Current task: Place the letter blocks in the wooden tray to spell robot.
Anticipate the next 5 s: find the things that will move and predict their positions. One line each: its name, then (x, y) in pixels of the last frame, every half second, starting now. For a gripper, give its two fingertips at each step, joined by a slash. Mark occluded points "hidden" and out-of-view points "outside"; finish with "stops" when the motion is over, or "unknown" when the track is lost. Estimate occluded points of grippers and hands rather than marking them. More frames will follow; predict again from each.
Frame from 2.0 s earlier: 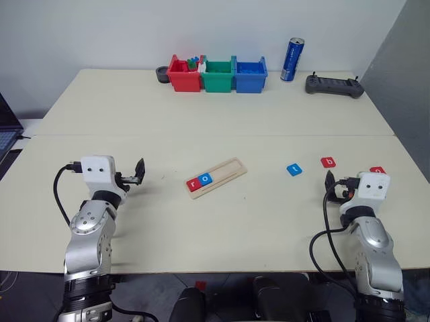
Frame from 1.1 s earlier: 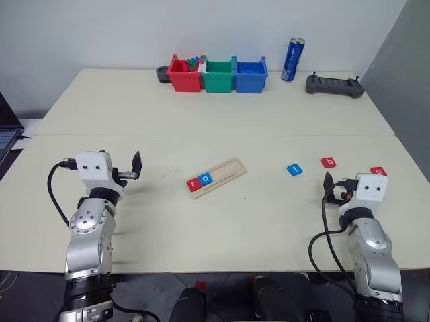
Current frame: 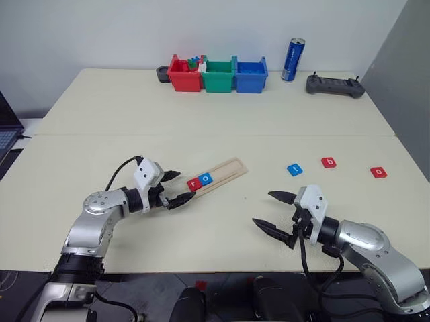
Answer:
wooden tray: (216, 178) (216, 178) (220, 182) (223, 186) (228, 199) (237, 208) (247, 216) (248, 216) (247, 216) stops
red letter r block: (193, 184) (193, 184) (197, 187) (200, 189) (203, 199) (212, 206) (220, 211) (222, 211) (222, 209) stops
blue letter o block: (205, 179) (205, 179) (209, 182) (213, 185) (217, 197) (226, 206) (234, 212) stops
left gripper: (196, 192)/(181, 173) (200, 197)/(187, 176) (203, 200)/(193, 178) (205, 202)/(198, 180) (206, 214)/(205, 189) (214, 222)/(214, 196) (221, 227)/(222, 201) (223, 227)/(226, 200) (219, 224)/(221, 196) (207, 222)/(207, 193) (194, 228)/(192, 197)
right gripper: (252, 218)/(268, 193) (251, 220)/(266, 194) (255, 224)/(269, 196) (259, 227)/(272, 199) (271, 238)/(282, 207) (275, 242)/(285, 210) (279, 247)/(288, 214) (292, 241)/(302, 210) (291, 239)/(301, 208) (281, 240)/(292, 210) (270, 241)/(283, 214)

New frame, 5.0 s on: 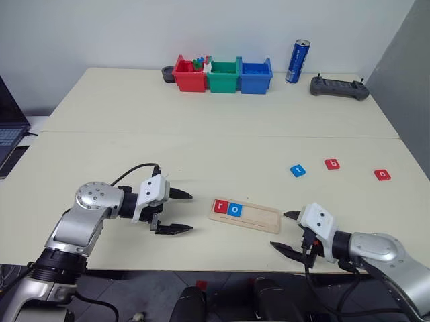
left gripper: (194, 227)/(193, 197) (188, 231)/(187, 200) (195, 223)/(193, 193) (198, 223)/(197, 191) (198, 225)/(197, 193) (197, 225)/(196, 193) (197, 227)/(196, 194) (197, 226)/(197, 194) (198, 227)/(197, 194) (201, 224)/(200, 192) (202, 226)/(200, 194)
right gripper: (270, 242)/(283, 214) (266, 231)/(281, 207) (279, 205)/(297, 183) (295, 171)/(321, 159) (314, 166)/(345, 160) (323, 175)/(356, 169) (337, 177)/(371, 173) (339, 180)/(373, 176) (339, 178)/(373, 174) (316, 167)/(350, 162) (313, 164)/(340, 160)

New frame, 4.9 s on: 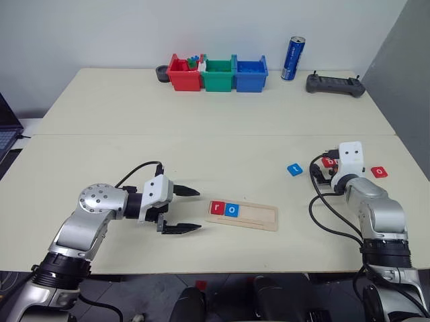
red letter b block: (329, 162) (329, 162) (319, 187) (304, 204) (302, 208) (302, 209) (302, 209) (290, 212) (249, 214) stops
right gripper: (313, 164)/(341, 160) (314, 162)/(339, 160) (311, 188)/(327, 185) (298, 206)/(312, 203) (291, 188)/(318, 186) (294, 213)/(311, 193) (294, 219)/(302, 200) (281, 218)/(285, 204) (241, 221)/(244, 205) (241, 216)/(244, 202) (239, 221)/(244, 196)

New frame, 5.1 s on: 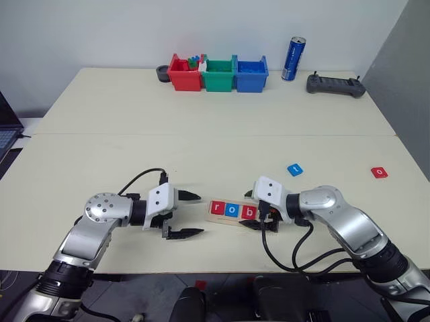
blue letter o block: (232, 210) (231, 210) (231, 210) (229, 210) (227, 209) (226, 209) (226, 209) (227, 209) (225, 210) (227, 210) (222, 210)
red letter b block: (249, 213) (249, 213) (246, 212) (242, 211) (240, 211) (239, 210) (239, 210) (240, 210) (239, 210) (240, 210) (236, 210)
red letter o block: (379, 172) (378, 172) (378, 172) (378, 172) (379, 172) (378, 172) (379, 172) (379, 172) (377, 171) (378, 172) (327, 191)
right gripper: (239, 222)/(245, 195) (257, 219)/(260, 201) (255, 214)/(256, 211) (252, 218)/(253, 215) (258, 228)/(259, 225) (259, 226)/(260, 222) (265, 206)/(272, 197) (311, 182)/(336, 169) (350, 171)/(379, 168) (366, 172)/(386, 170) (320, 192)/(335, 189)

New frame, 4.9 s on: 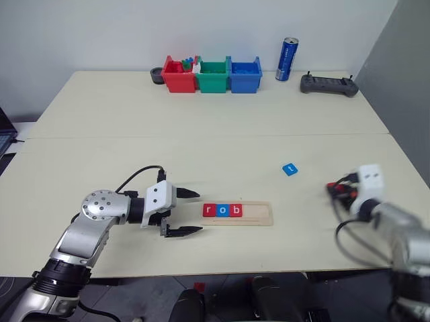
red letter o block: (334, 187) (300, 204) (300, 204) (301, 204) (302, 204) (277, 206) (259, 209) (255, 213) stops
right gripper: (327, 188)/(342, 186) (292, 205)/(308, 203) (282, 183)/(312, 180) (288, 206)/(303, 187) (294, 213)/(299, 194) (269, 213)/(271, 198) (249, 216)/(251, 199) (245, 221)/(247, 198) (255, 224)/(256, 206) (254, 219)/(255, 213) (252, 218)/(253, 215)

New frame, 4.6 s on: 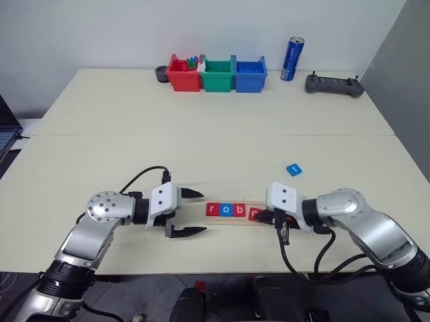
right gripper: (253, 217)/(255, 215) (252, 218)/(253, 215) (250, 218)/(251, 215) (255, 216)/(256, 213) (255, 212)/(256, 210) (257, 207)/(257, 205) (262, 213)/(263, 210) (261, 213)/(261, 211) (258, 207)/(261, 199) (271, 189)/(281, 173) (288, 179)/(303, 168)

